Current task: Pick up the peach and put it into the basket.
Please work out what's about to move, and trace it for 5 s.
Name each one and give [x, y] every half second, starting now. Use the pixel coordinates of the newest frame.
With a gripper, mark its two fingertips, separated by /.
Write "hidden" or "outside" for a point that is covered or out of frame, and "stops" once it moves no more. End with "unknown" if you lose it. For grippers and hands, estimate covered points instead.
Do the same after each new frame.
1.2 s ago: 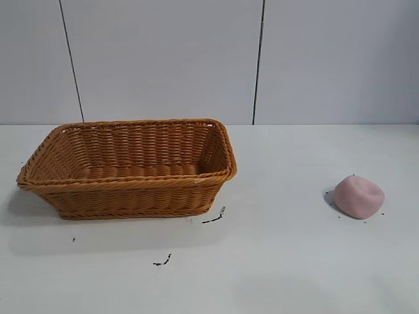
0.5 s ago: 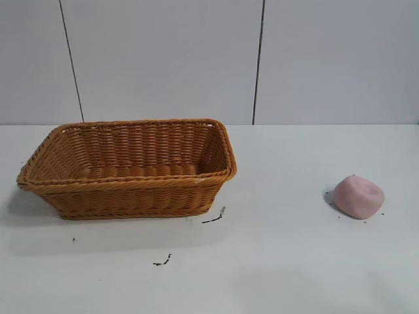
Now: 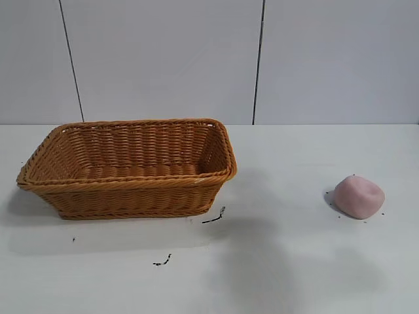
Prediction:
pink peach: [359, 197] [359, 197] [359, 197] [359, 197] [359, 164] [358, 112] [288, 57] [157, 90] [140, 159] [138, 171] [138, 171]
black robot gripper: outside [360, 137]/[418, 137] [335, 181]/[399, 180] [330, 198]/[391, 196] [340, 166]/[383, 162] [353, 115]/[369, 107] [283, 60]/[297, 52] [152, 95]/[164, 86] [131, 155]/[153, 143] [117, 125]/[176, 108] [249, 80]/[300, 74]

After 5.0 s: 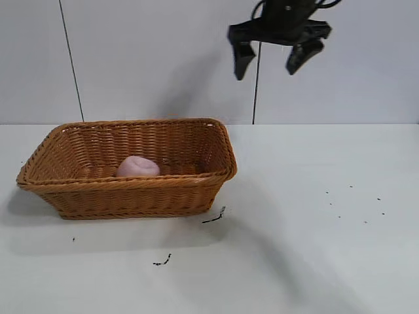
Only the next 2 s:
black robot gripper: [239, 80]/[291, 74] [301, 82]/[355, 81] [355, 46]/[399, 46] outside outside

